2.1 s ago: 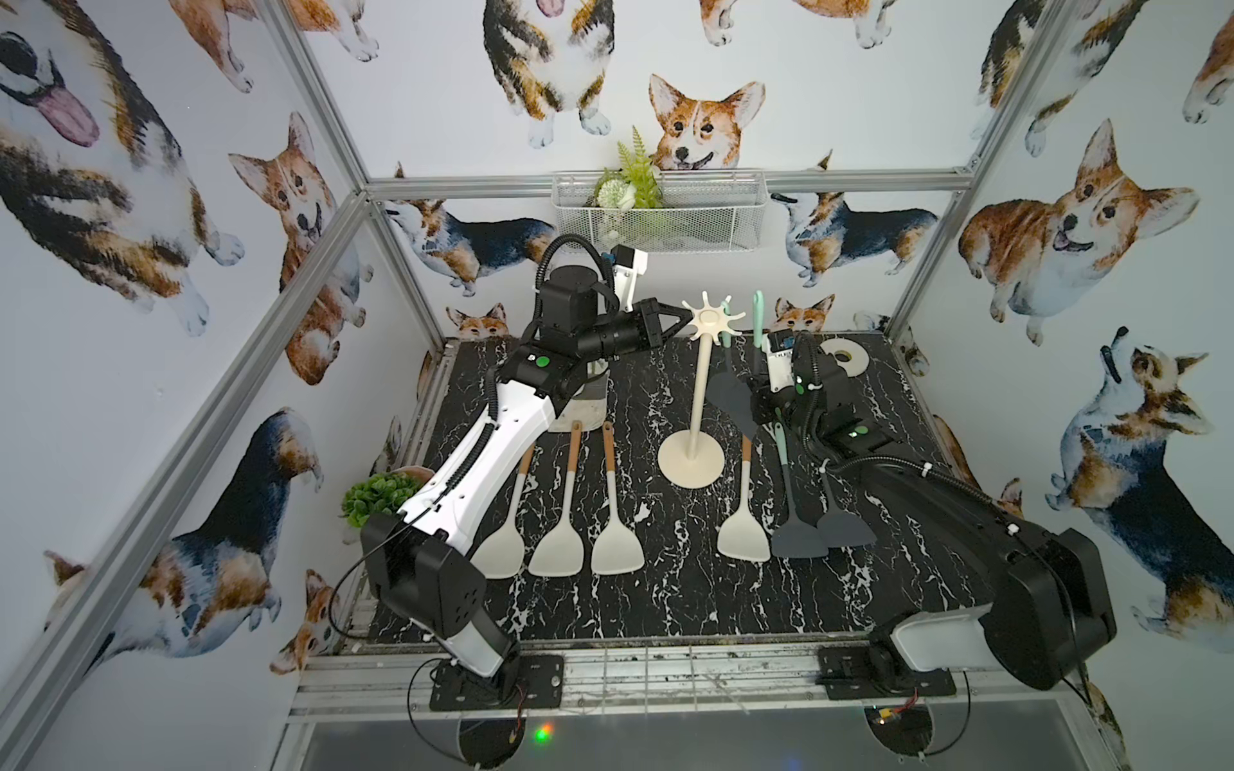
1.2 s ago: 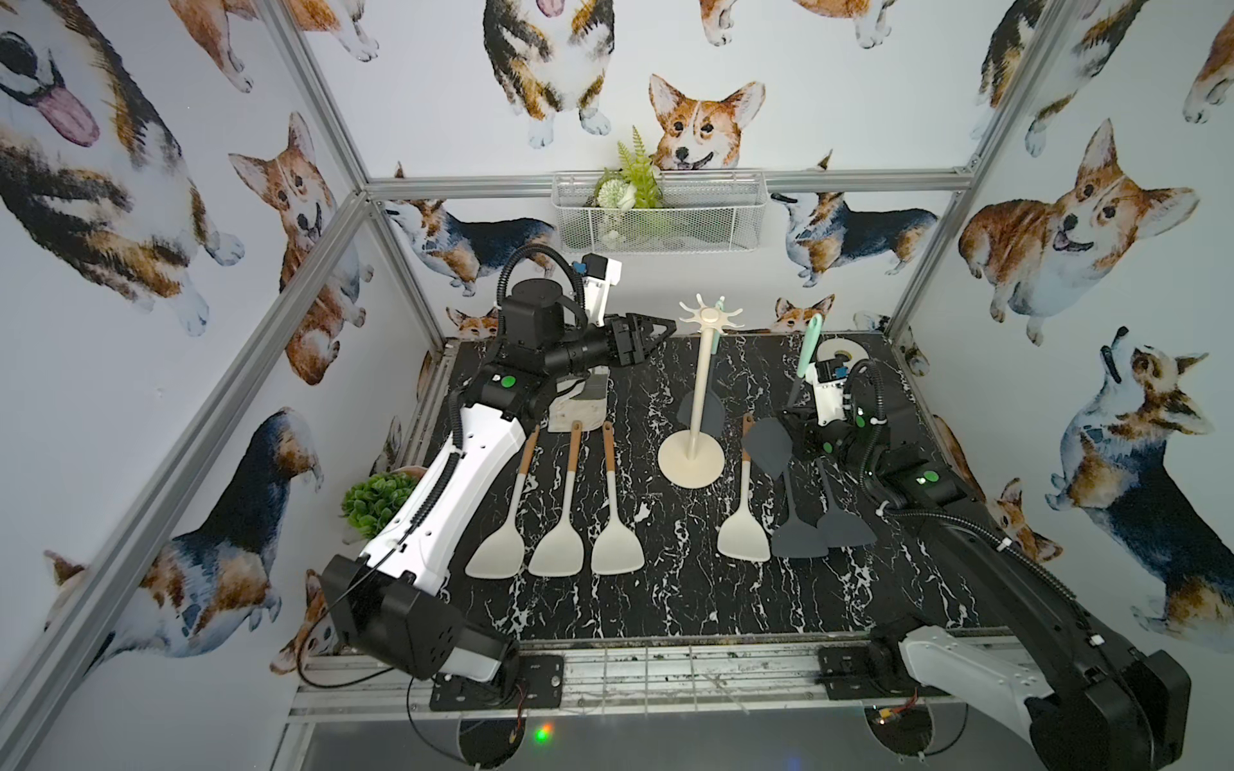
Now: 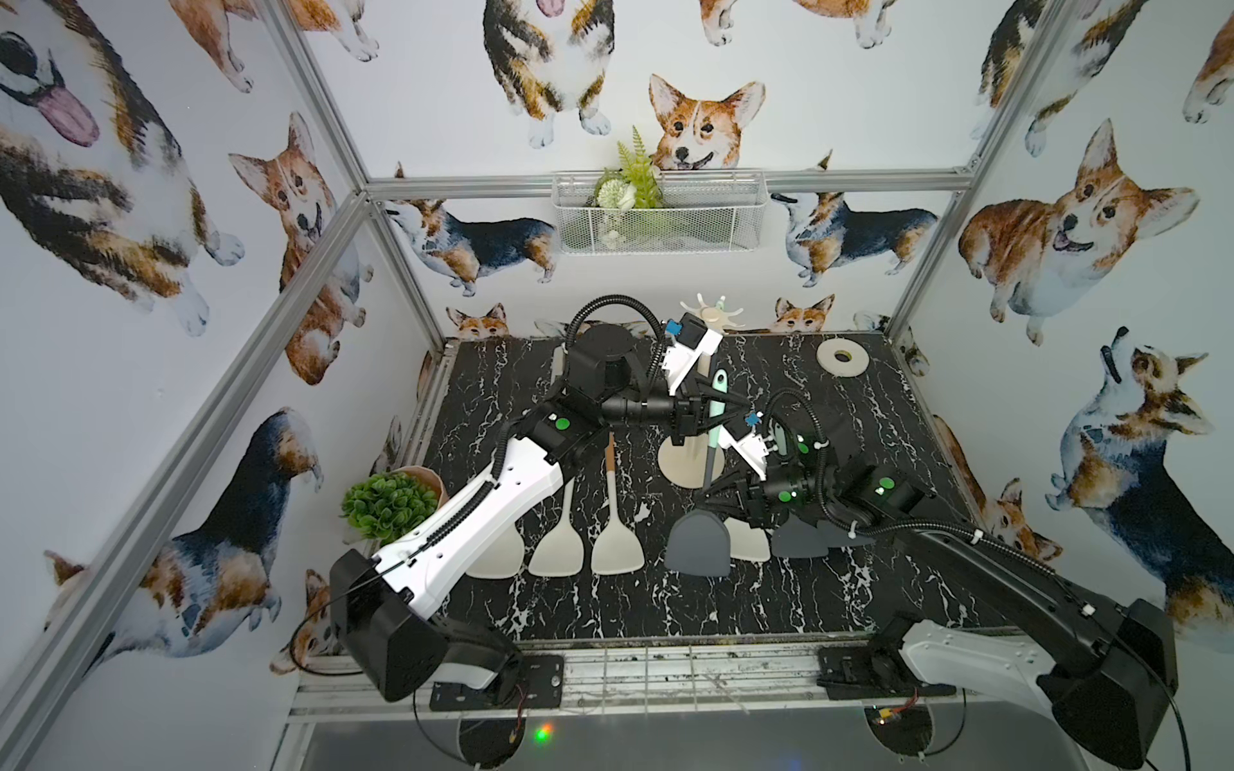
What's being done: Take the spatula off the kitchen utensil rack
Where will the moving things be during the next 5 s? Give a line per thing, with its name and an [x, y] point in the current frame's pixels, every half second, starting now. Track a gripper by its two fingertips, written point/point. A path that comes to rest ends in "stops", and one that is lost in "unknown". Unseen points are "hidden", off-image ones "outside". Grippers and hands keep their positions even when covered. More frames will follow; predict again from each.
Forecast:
grey spatula with mint handle: [704, 497] [715, 488] [717, 490] [712, 490] [704, 493] [702, 497] [702, 497] [773, 481] [862, 461] [905, 486] [900, 496]
left gripper: [748, 397]/[746, 411] [744, 399]/[733, 420] [729, 393]/[721, 405] [708, 391]/[704, 401] [692, 395]/[690, 405] [686, 397]/[684, 406] [684, 397]/[683, 407] [687, 395]/[684, 405] [690, 393]/[686, 403] [689, 411]/[685, 421] [688, 414]/[684, 424]
right gripper: [698, 492]/[700, 501] [706, 488]/[708, 497] [706, 484]/[712, 499] [721, 453]/[731, 478] [694, 451]/[715, 486] [709, 446]/[722, 476] [685, 458]/[695, 474] [755, 447]/[764, 458] [850, 430]/[858, 438] [886, 444]/[895, 447] [880, 456]/[892, 458]

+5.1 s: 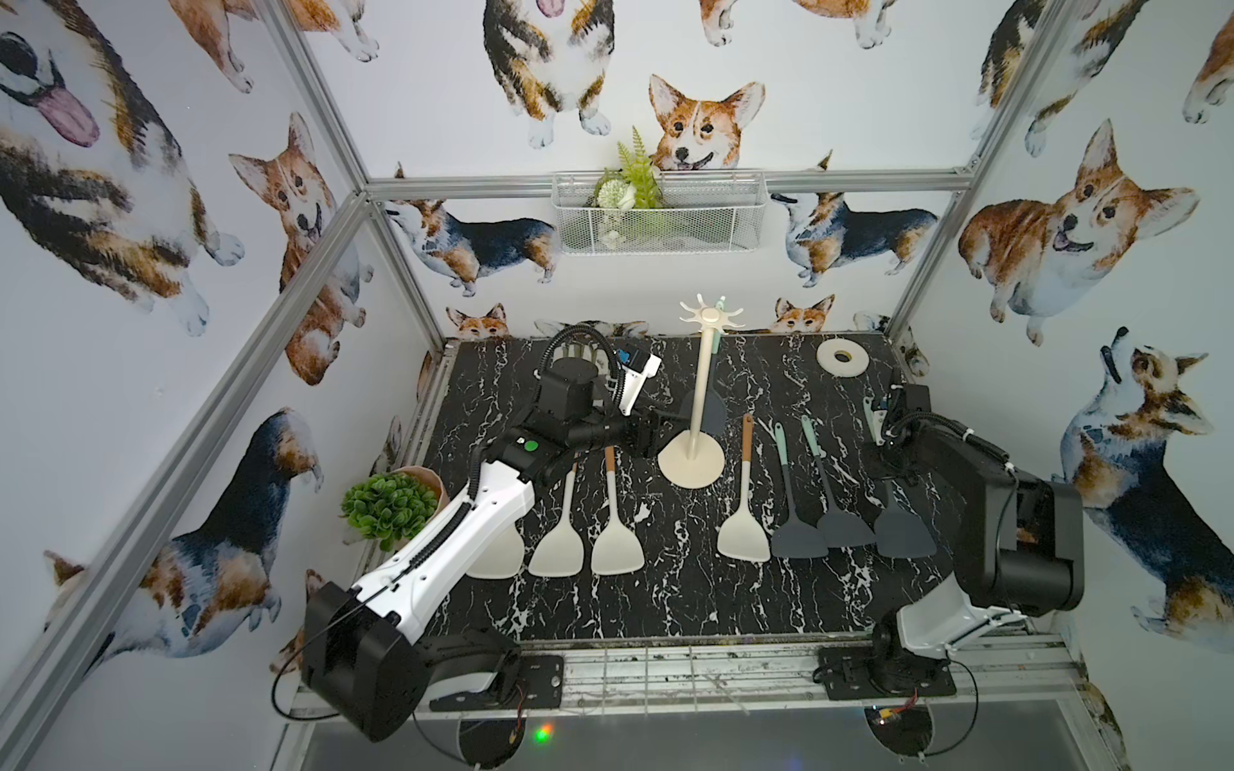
left gripper: [688, 414]/[684, 424] [690, 416]/[686, 426] [688, 414]/[684, 424] [682, 379]/[680, 389] [686, 328]/[684, 337] [692, 306]/[691, 314] [698, 303]/[696, 312] stops
right gripper: [877, 459]/[889, 461] [860, 457]/[875, 459] [851, 449]/[873, 451] [826, 421]/[845, 427] [754, 392]/[769, 403] [715, 378]/[727, 392] [710, 376]/[721, 390] [718, 383]/[732, 398] [707, 378]/[719, 390] [708, 373]/[715, 383] [716, 372]/[724, 382]

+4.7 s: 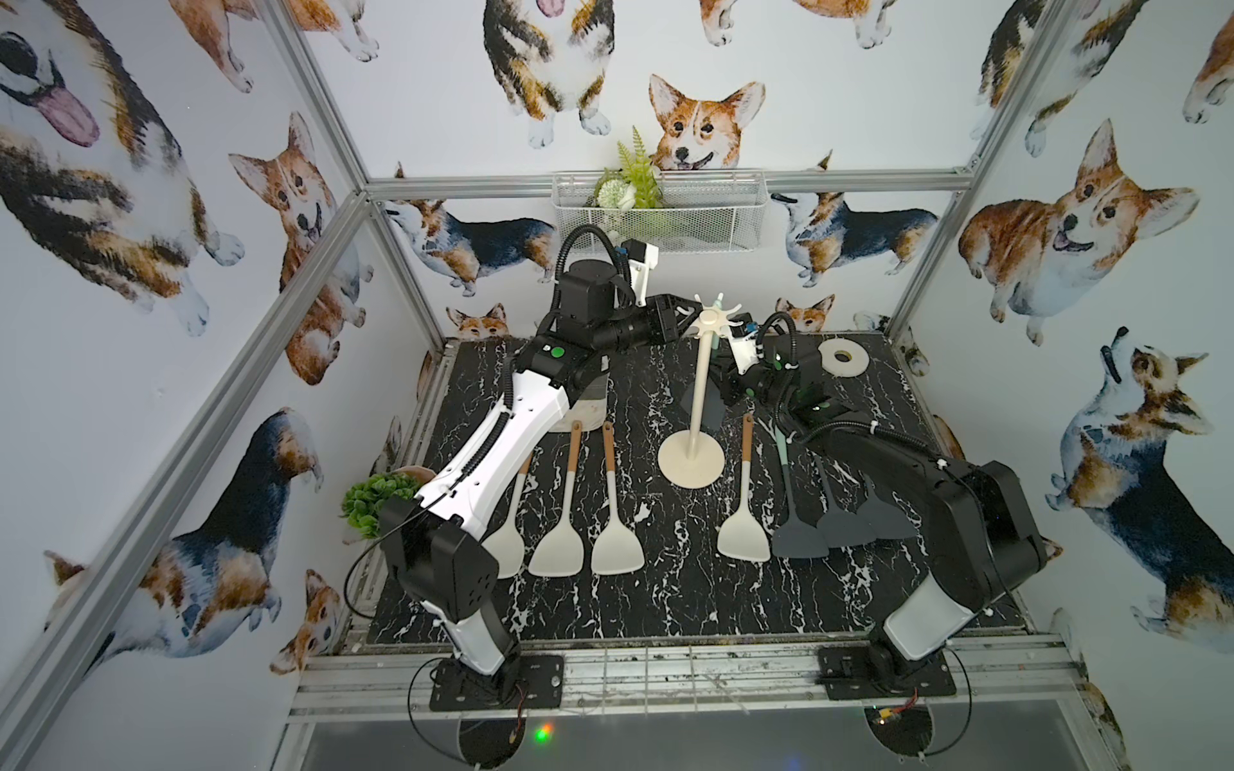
grey spatula with mint handle: [715, 384] [725, 375] [741, 362] [731, 370] [729, 369] [767, 389] [748, 490] [734, 512] [723, 496] [706, 503] [716, 501]
cream utensil rack: [700, 397] [703, 393] [716, 376] [705, 383] [698, 387] stops
left gripper: [702, 303]/[700, 312] [703, 304]/[701, 314] [698, 319]/[696, 329] [698, 308]/[696, 318] [702, 298]/[700, 308] [678, 342]/[674, 361] [718, 416]/[706, 437] [745, 421]/[740, 432] [730, 404]/[726, 415] [698, 409]/[694, 418] [699, 405]/[695, 416]
right gripper: [710, 372]/[717, 382] [722, 371]/[730, 380] [732, 355]/[740, 364] [724, 355]/[730, 364] [724, 350]/[729, 359] [764, 371]/[768, 381] [746, 465]/[750, 475] [727, 485]/[731, 495] [738, 461]/[744, 484] [708, 461]/[723, 488] [703, 464]/[714, 481]

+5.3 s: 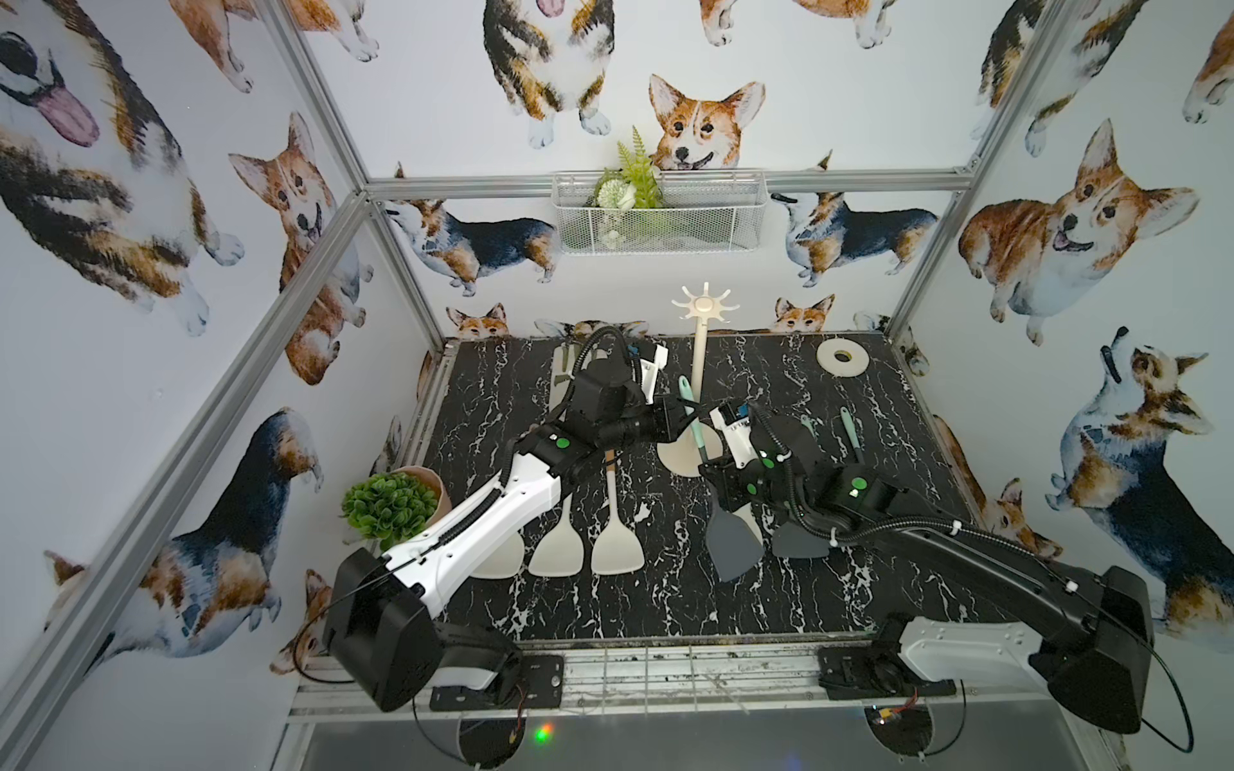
grey spatula with mint handle: [721, 499] [819, 453] [898, 468] [926, 483] [940, 494] [933, 495] stops
left gripper: [700, 403]/[696, 414] [694, 407]/[690, 416] [682, 429]/[678, 439] [685, 443]/[680, 454] [690, 453]/[683, 465] [690, 453]/[683, 465] [690, 453]/[683, 465] [688, 453]/[681, 465] [685, 451]/[677, 462] [669, 444]/[661, 455] [604, 425]/[596, 432]
right gripper: [700, 466]/[710, 478] [806, 422]/[814, 432] [875, 427]/[887, 432] [898, 442]/[910, 445] [909, 456]/[921, 458] [904, 463]/[918, 463] [899, 460]/[914, 460] [898, 459]/[916, 459] [893, 450]/[914, 452] [884, 439]/[905, 444] [854, 420]/[867, 433]

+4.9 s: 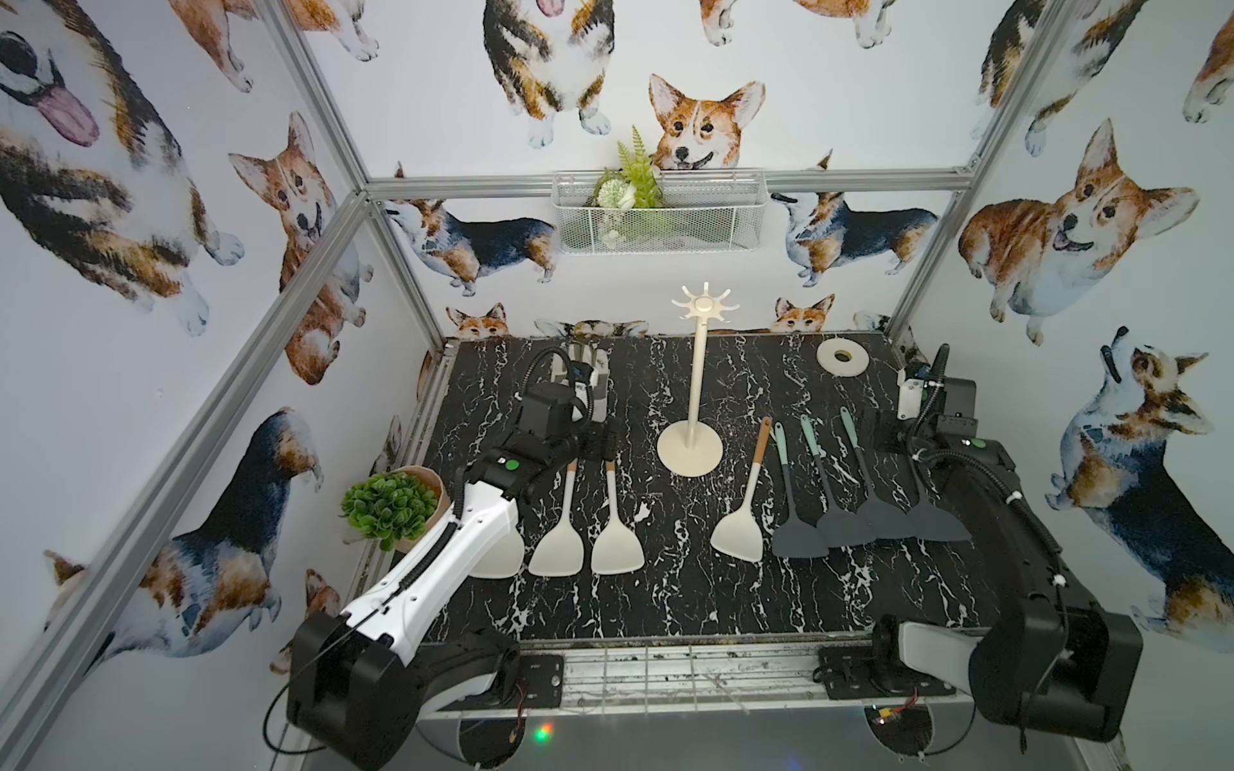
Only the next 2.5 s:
left gripper: [609, 424]/[602, 432] [573, 433]/[564, 435] [554, 428]/[543, 428] [538, 434]/[527, 434] [542, 440]/[531, 440] [546, 447]/[534, 447]
right gripper: [862, 418]/[875, 432] [806, 434]/[820, 445] [813, 459]/[826, 464] stops

